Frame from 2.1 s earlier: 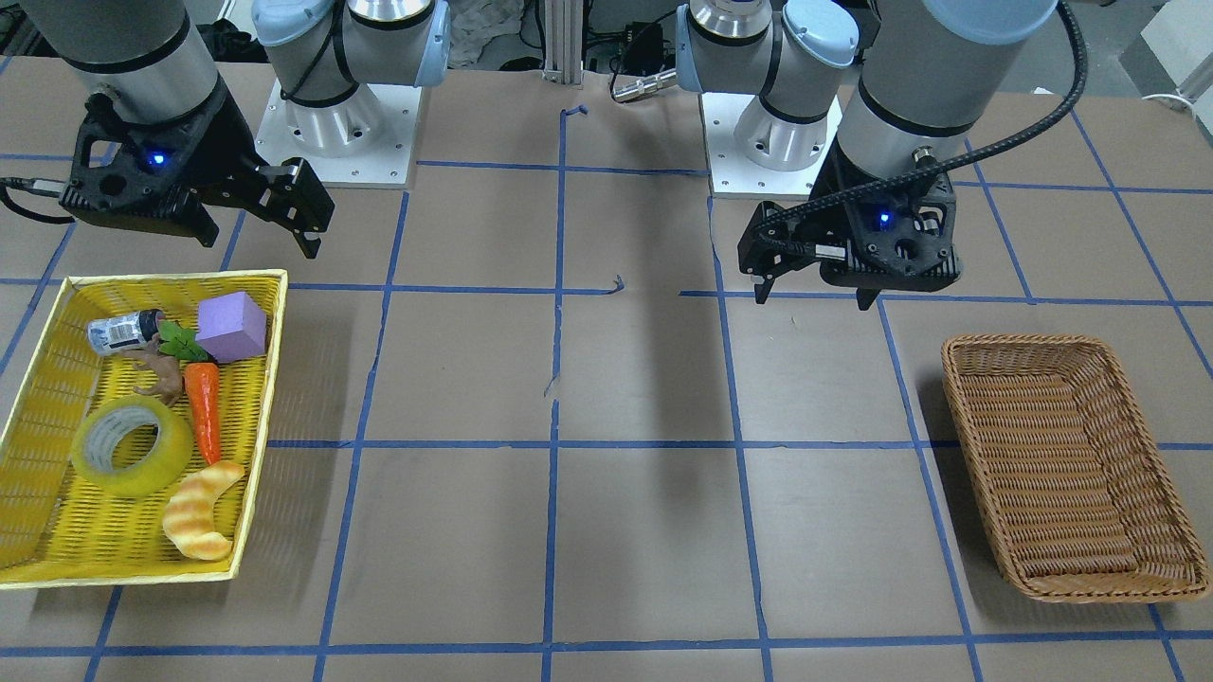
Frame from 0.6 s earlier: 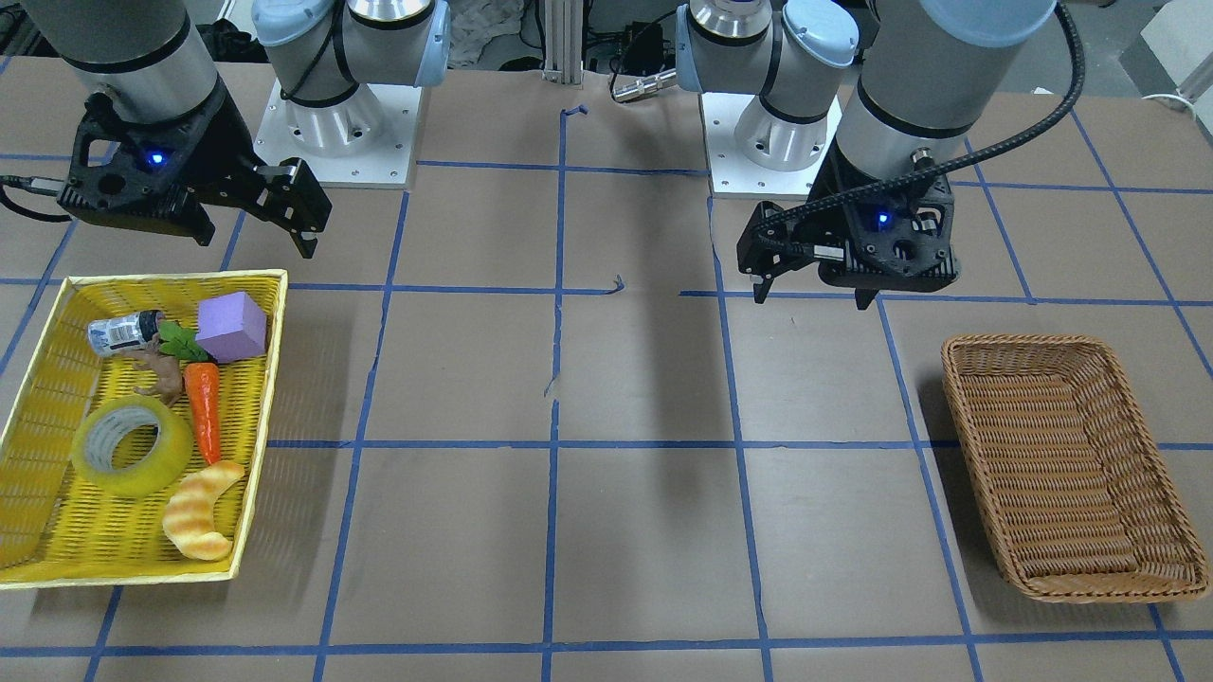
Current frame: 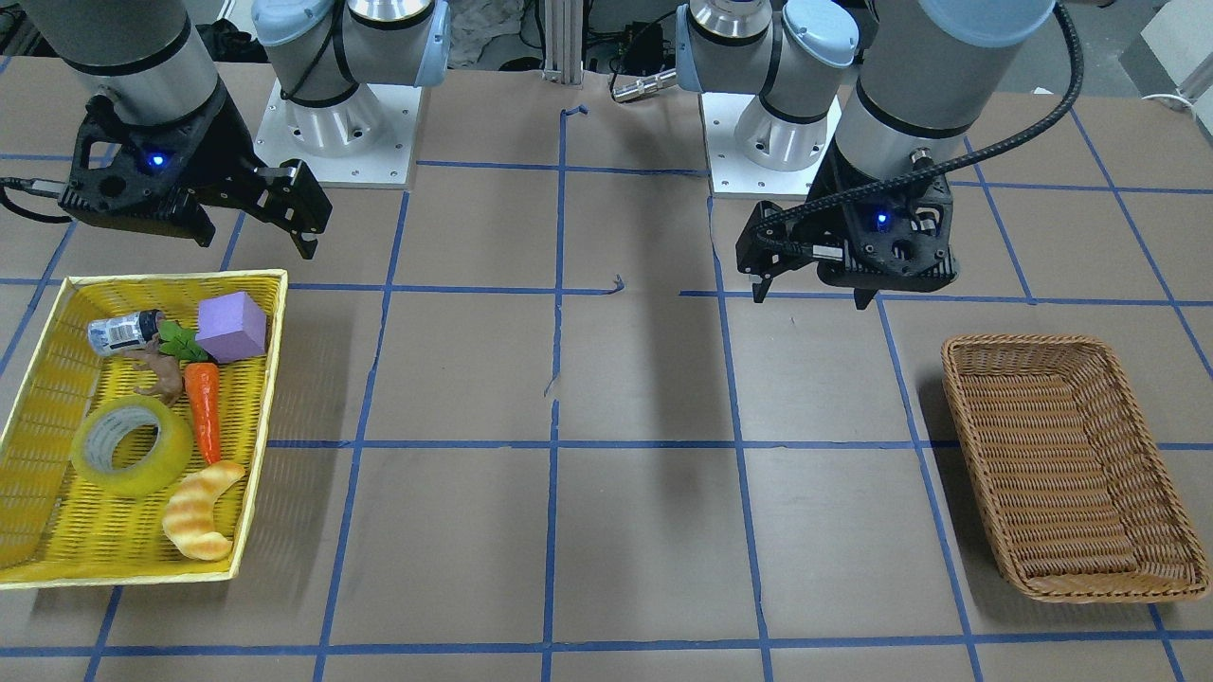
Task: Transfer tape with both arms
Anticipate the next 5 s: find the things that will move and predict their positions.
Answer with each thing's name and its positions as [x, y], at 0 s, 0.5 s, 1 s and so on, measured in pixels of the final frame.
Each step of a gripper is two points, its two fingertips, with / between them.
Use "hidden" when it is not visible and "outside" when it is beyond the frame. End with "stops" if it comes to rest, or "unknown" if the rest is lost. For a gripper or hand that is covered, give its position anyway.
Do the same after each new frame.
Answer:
yellow tape roll: [133, 445] [133, 445] [133, 445] [133, 445] [133, 445] [133, 445] [119, 444] [134, 439] [183, 431] [355, 408] [528, 386]
robot's right gripper: [309, 253]/[215, 242] [305, 258]/[211, 247] [222, 334]/[135, 312] [168, 438]/[95, 408] [175, 469]/[108, 438] [189, 459]/[129, 432] [169, 456]/[151, 447] [131, 457]/[114, 450] [229, 452]/[213, 444] [457, 432]/[444, 423] [596, 391]/[583, 382]

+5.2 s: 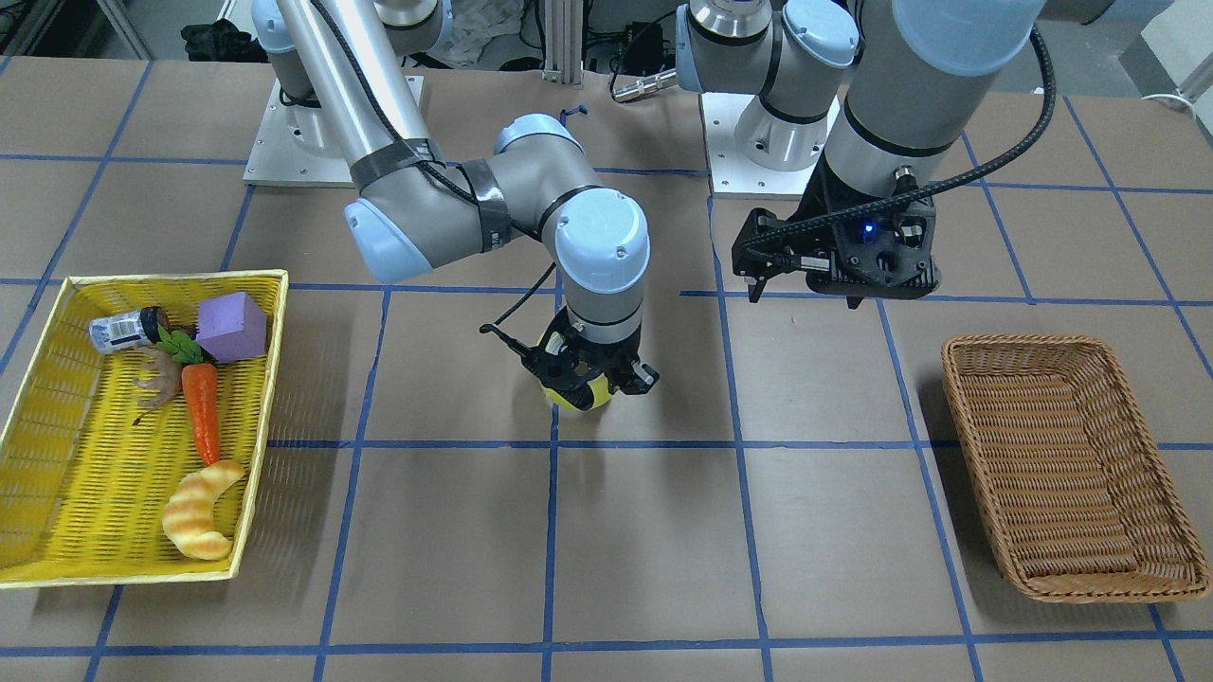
yellow tape roll: [582, 379] [590, 377] [598, 375] [599, 375] [599, 375] [599, 375] [599, 375] [599, 375] [717, 410] [849, 424] [987, 410]
robot's left gripper: [843, 299]/[756, 294] [841, 299]/[754, 293] [831, 298]/[745, 292] [749, 329]/[672, 322] [687, 346]/[619, 341] [675, 357]/[611, 355] [666, 371]/[610, 371] [646, 383]/[626, 383] [721, 410]/[706, 411] [927, 428]/[911, 427] [1057, 415]/[1040, 413]
robot's right gripper: [613, 383]/[601, 374] [641, 382]/[617, 365] [590, 409]/[528, 371] [419, 394]/[337, 370] [328, 360]/[236, 350] [307, 344]/[210, 338] [284, 317]/[183, 309] [300, 305]/[201, 299] [309, 292]/[211, 288] [323, 286]/[226, 285] [323, 286]/[226, 285]

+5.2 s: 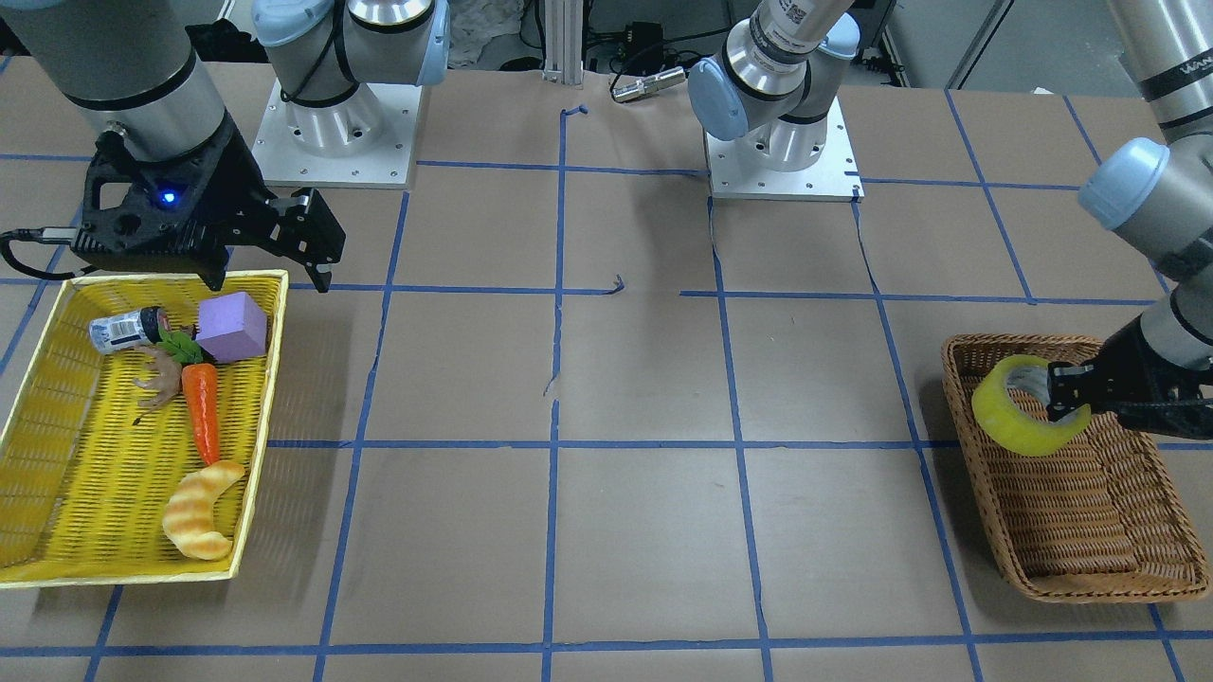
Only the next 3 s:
yellow tape roll: [1031, 405] [1040, 416] [1049, 426] stops
robot's left gripper: [1075, 421]/[1059, 418] [1076, 436]/[1060, 433] [1123, 436]/[1076, 430] [1150, 427]/[1057, 421] [922, 348]/[836, 350] [853, 254]/[769, 257] [875, 241]/[787, 242]

